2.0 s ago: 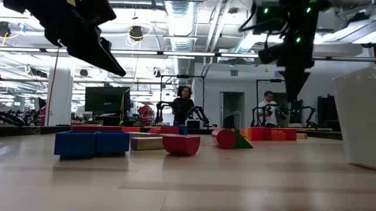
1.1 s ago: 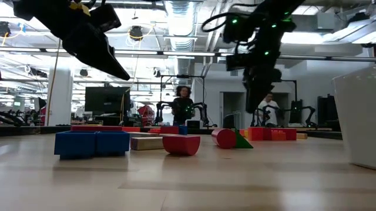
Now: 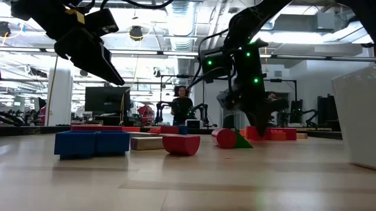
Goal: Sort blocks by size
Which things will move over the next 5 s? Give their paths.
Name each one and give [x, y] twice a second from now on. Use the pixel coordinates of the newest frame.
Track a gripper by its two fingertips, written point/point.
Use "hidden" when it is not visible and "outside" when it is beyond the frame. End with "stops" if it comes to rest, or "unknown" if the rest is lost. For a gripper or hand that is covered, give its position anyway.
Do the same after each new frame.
bright red block: [254, 133] [271, 81] hidden hidden hidden hidden hidden hidden hidden hidden hidden
dark red cube: [265, 134] [265, 134] [265, 134] [265, 134] [265, 134] [265, 134] [265, 134] [265, 134] [265, 134] [260, 134] [251, 127]
robot's left gripper: [124, 84]/[121, 84] [123, 84]/[121, 84] [131, 76]/[128, 74] [131, 76]/[127, 74] [131, 76]/[127, 73] [125, 81]/[122, 79] [120, 84]/[115, 81] [118, 85]/[113, 83] stops
robot's right gripper: [262, 134]/[258, 131] [283, 85]/[278, 84] outside outside outside [289, 74]/[291, 73] [251, 93]/[258, 92] [256, 119]/[264, 116] [261, 135]/[268, 131] [265, 133]/[266, 132] [258, 122]/[258, 122]

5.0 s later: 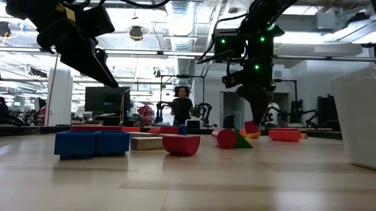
dark red cube: [251, 127] [269, 114] [330, 64] hidden hidden hidden hidden hidden hidden hidden hidden
robot's right gripper: [258, 122]/[258, 122] [277, 107]/[277, 106] [347, 55]/[347, 55] outside outside [352, 77]/[351, 74] [288, 110]/[290, 107] [236, 104]/[248, 105] [242, 120]/[258, 119] [244, 135]/[260, 131] [244, 135]/[255, 132]

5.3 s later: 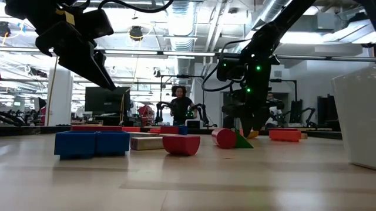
yellow block: [251, 134] [287, 110] hidden hidden hidden hidden hidden hidden hidden hidden hidden
robot's left gripper: [114, 89]/[109, 88] [113, 90]/[107, 89] [113, 90]/[108, 88] [115, 88]/[110, 87] [120, 84]/[115, 82] [121, 82]/[116, 80] [116, 86]/[111, 84] [114, 86]/[107, 84] stops
robot's right gripper: [246, 136]/[254, 134] [280, 113]/[286, 110] outside outside outside [302, 110]/[308, 106] [289, 118]/[296, 114] [287, 132]/[294, 128] [285, 137]/[291, 134] [301, 136]/[303, 134] [363, 97]/[359, 97]

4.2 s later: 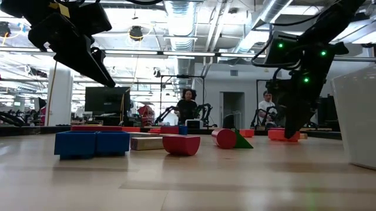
robot's left gripper: [114, 86]/[107, 84] [112, 88]/[105, 86] [112, 88]/[105, 86] [113, 87]/[106, 85] [114, 88]/[108, 86] [116, 86]/[110, 84] [118, 84]/[112, 81] [122, 93]/[116, 93] [119, 86]/[110, 79] [159, 95]/[147, 93] [196, 96]/[189, 97]
robot's right gripper: [286, 137]/[290, 135] [317, 125]/[317, 124] outside outside outside [296, 44]/[298, 55] [258, 81]/[266, 83] [235, 94]/[243, 98] [230, 74]/[236, 80] [237, 72]/[242, 78] [271, 72]/[276, 78]

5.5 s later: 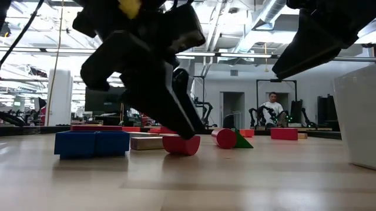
red half-cylinder block: [181, 145] [176, 145] [174, 145] [183, 108] [207, 61] [220, 37] [224, 18] [224, 9] hidden hidden hidden
robot's left gripper: [201, 132]/[192, 137] [192, 149]/[180, 157] [189, 154]/[177, 163] [189, 121]/[184, 127] [237, 49]/[234, 41] [239, 47]/[237, 32] [248, 19]/outside [250, 12]/outside [207, 12]/outside [188, 28]/[179, 12] [174, 21]/[165, 10]
robot's right gripper: [272, 72]/[277, 77] [271, 71]/[276, 76] [271, 71]/[276, 76] [290, 75]/[293, 79] [279, 55]/[267, 47] [240, 34]/[230, 14] [232, 26]/[222, 7] [220, 16]/[216, 6] outside outside outside

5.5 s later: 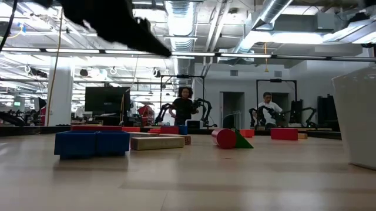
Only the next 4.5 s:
red cylinder block: [224, 138] [224, 138] [224, 138] [221, 136] [215, 131] [209, 127] [219, 84] [228, 41] [236, 5] [235, 1]
robot's left gripper: [171, 57]/[164, 53] [197, 102]/[199, 103] [223, 122]/[231, 126] [221, 137]/[228, 143] [219, 143]/[223, 149] [214, 128]/[217, 131] [235, 69]/[238, 67] [249, 24]/[252, 19] outside outside
robot's right gripper: outside [330, 56]/[328, 58] [305, 70]/[302, 70] [304, 66]/[301, 67] [304, 65]/[301, 67] [321, 57]/[316, 61] [271, 18]/[272, 23] outside outside outside

